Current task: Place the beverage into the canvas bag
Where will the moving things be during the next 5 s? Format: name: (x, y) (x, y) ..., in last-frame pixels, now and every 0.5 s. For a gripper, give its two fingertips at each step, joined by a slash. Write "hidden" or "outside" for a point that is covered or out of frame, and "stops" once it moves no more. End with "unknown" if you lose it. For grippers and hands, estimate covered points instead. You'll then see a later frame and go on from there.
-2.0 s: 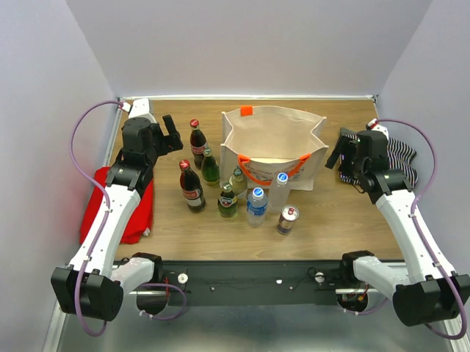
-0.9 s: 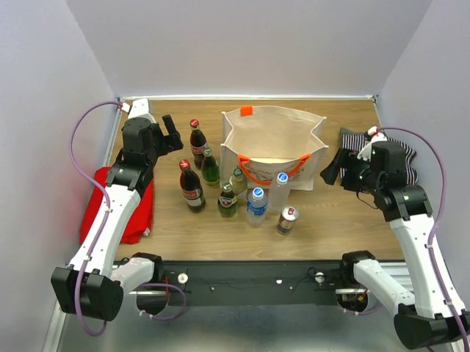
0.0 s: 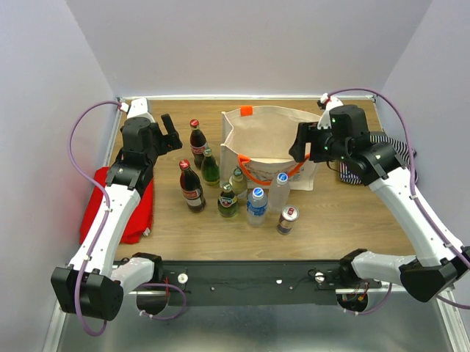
clear plastic bottle with blue cap: (278, 194) (278, 194) (278, 194) (278, 194) (278, 194) (281, 196) (294, 183) (304, 171) (310, 158) (307, 143) (299, 130)
robot's left gripper: (151, 139)/(176, 133) (151, 140)/(176, 133) (150, 140)/(176, 133) (150, 140)/(176, 133) (150, 141)/(176, 134) (160, 131)/(185, 128) (186, 120)/(208, 122) (218, 127)/(238, 132) (220, 130)/(234, 132) (227, 135)/(228, 136) (227, 136)/(227, 136)
robot's right gripper: (292, 150)/(313, 148) (265, 172)/(287, 169) (273, 178)/(296, 177) (273, 175)/(291, 175) (278, 176)/(286, 176) (282, 177)/(291, 177) (298, 162)/(307, 163) (310, 151)/(320, 152) (320, 137)/(331, 137) (318, 117)/(329, 117) (305, 101)/(316, 100)

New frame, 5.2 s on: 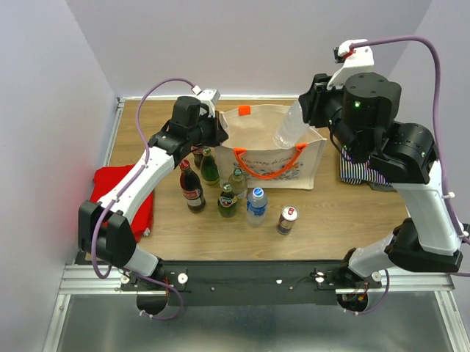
clear plastic bottle with blue cap: (295, 124) (286, 124) (280, 122) (278, 117) hidden hidden hidden hidden hidden (231, 142) (232, 143)
robot's right gripper: (303, 95)/(315, 94) (284, 100)/(295, 98) (283, 93)/(294, 92) (271, 93)/(281, 92) (243, 126)/(252, 123) (236, 124)/(244, 122) (235, 124)/(242, 122) (232, 129)/(240, 127) (231, 128)/(238, 126) (231, 119)/(239, 117) (229, 121)/(236, 119)

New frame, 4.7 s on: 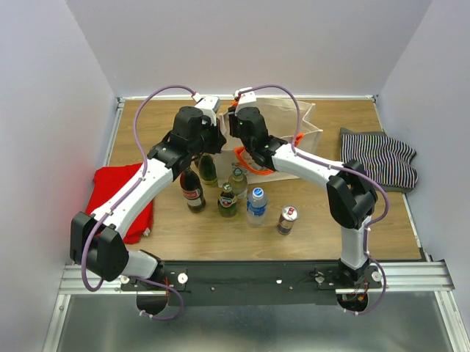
robot's left gripper: (226, 140)/(226, 140) (225, 140)/(225, 140) (224, 140)/(224, 140) (224, 140)/(224, 140) (223, 140)/(225, 141) (219, 141)/(227, 143) (216, 142)/(230, 144) (215, 141)/(231, 144) (214, 137)/(231, 141) stops
robot's right gripper: (232, 118)/(240, 117) (228, 122)/(235, 120) (225, 125)/(233, 122) (225, 120)/(237, 118) (225, 117)/(242, 114) (237, 98)/(256, 95) (257, 111)/(278, 108) (252, 146)/(271, 138) (247, 178)/(265, 167) (250, 187)/(268, 178) (250, 191)/(267, 184)

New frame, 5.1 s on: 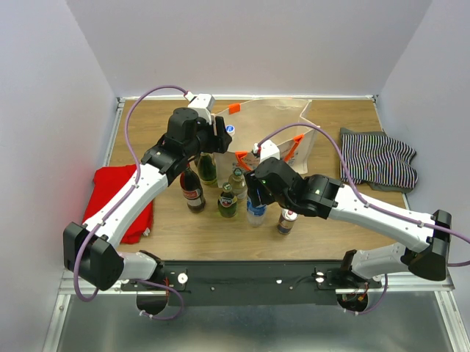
water bottle with blue label: (256, 207) (256, 207) (256, 207) (259, 207) (258, 201) (261, 192) (264, 178) (256, 135) (258, 131) (261, 128) (255, 132)
robot's left gripper: (214, 135)/(231, 138) (214, 136)/(231, 139) (214, 136)/(231, 139) (214, 136)/(231, 139) (213, 137)/(230, 140) (212, 141)/(230, 144) (209, 145)/(222, 146) (213, 146)/(225, 148) (217, 149)/(229, 152) stops
robot's right gripper: (250, 191)/(267, 184) (250, 194)/(264, 188) (252, 194)/(261, 190) (255, 193)/(264, 190) (255, 187)/(263, 184) (260, 179)/(269, 175) (265, 162)/(274, 158) (258, 114)/(270, 110) (254, 108)/(265, 104) (254, 104)/(265, 100) (245, 106)/(255, 102)

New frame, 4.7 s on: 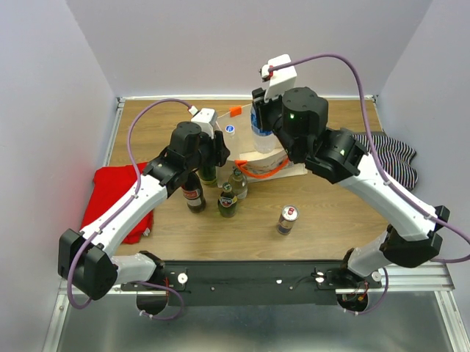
water bottle with blue label: (262, 127) (251, 134) (241, 141) (236, 145) (234, 148) (233, 150) (232, 152) (232, 154) stops
robot's left gripper: (218, 150)/(230, 152) (217, 150)/(229, 153) (213, 149)/(226, 151) (216, 148)/(220, 149) stops
robot's right gripper: (256, 100)/(267, 95) (238, 113)/(247, 109) (230, 125)/(238, 121) (230, 131)/(238, 127) (229, 134)/(237, 130) (228, 137)/(235, 133) (227, 141)/(234, 137) (226, 144)/(234, 140) (226, 145)/(233, 141) (225, 145)/(233, 142) (222, 146)/(235, 141)

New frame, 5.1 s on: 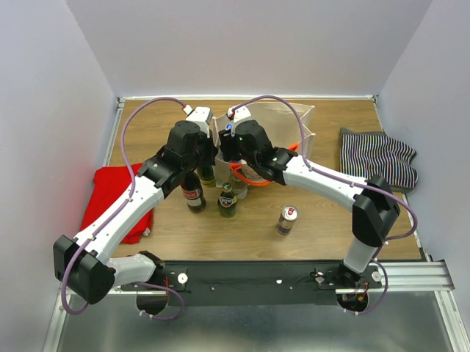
water bottle with blue label: (231, 156) (231, 157) (232, 157) (234, 156) (248, 154) (267, 152) stops
robot's left gripper: (216, 150)/(216, 150) (217, 150)/(217, 150) (215, 149)/(220, 150) (211, 148)/(225, 150) (214, 144)/(231, 146) (220, 143)/(231, 145) (220, 143)/(232, 144) (217, 140)/(231, 141) (216, 122)/(232, 126) (248, 113)/(261, 122) (262, 123)/(273, 135)
robot's right gripper: (221, 147)/(236, 141) (223, 141)/(239, 135) (229, 129)/(247, 123) (262, 126)/(283, 120) (279, 151)/(300, 145) (288, 161)/(309, 155) (273, 149)/(294, 144) (261, 133)/(282, 130) (275, 137)/(296, 136) (293, 142)/(316, 143) (294, 138)/(316, 143)

